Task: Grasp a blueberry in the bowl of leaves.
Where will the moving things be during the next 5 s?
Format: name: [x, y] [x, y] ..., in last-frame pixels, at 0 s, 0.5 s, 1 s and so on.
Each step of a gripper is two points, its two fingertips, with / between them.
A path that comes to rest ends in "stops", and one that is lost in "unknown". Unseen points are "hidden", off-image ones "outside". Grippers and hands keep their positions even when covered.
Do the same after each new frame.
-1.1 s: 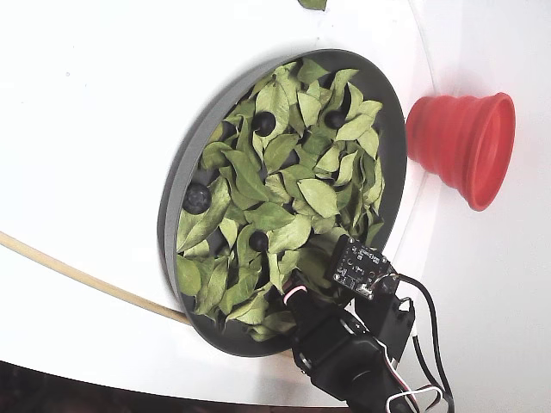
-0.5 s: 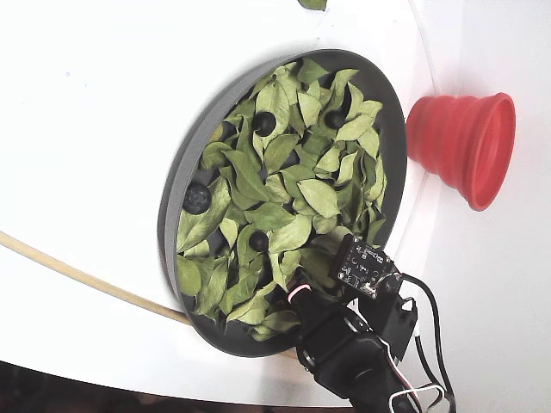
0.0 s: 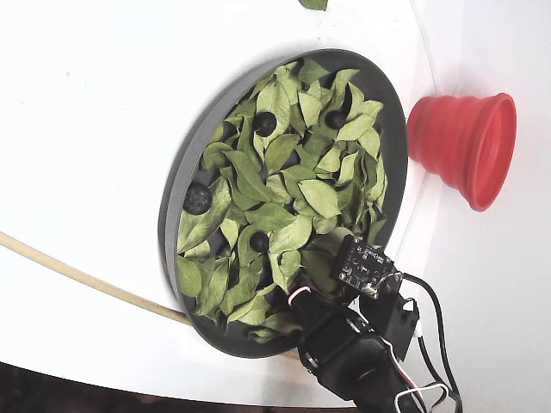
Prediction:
gripper: [302, 300]/[296, 295] [309, 301]/[303, 295] [320, 303]/[314, 297] [320, 302]/[315, 296] [315, 296]/[309, 290] [307, 286]/[299, 279] [304, 274]/[296, 266] [294, 263]/[286, 254] [281, 255]/[273, 246] [273, 249]/[265, 239] [264, 249]/[256, 240]

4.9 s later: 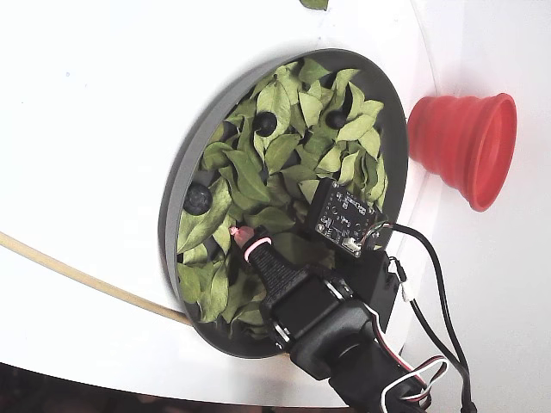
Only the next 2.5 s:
gripper: [262, 252]/[254, 242] [266, 247]/[263, 243] [272, 248]/[269, 246] [280, 253]/[279, 251] [292, 258]/[291, 257] [322, 252]/[321, 251]

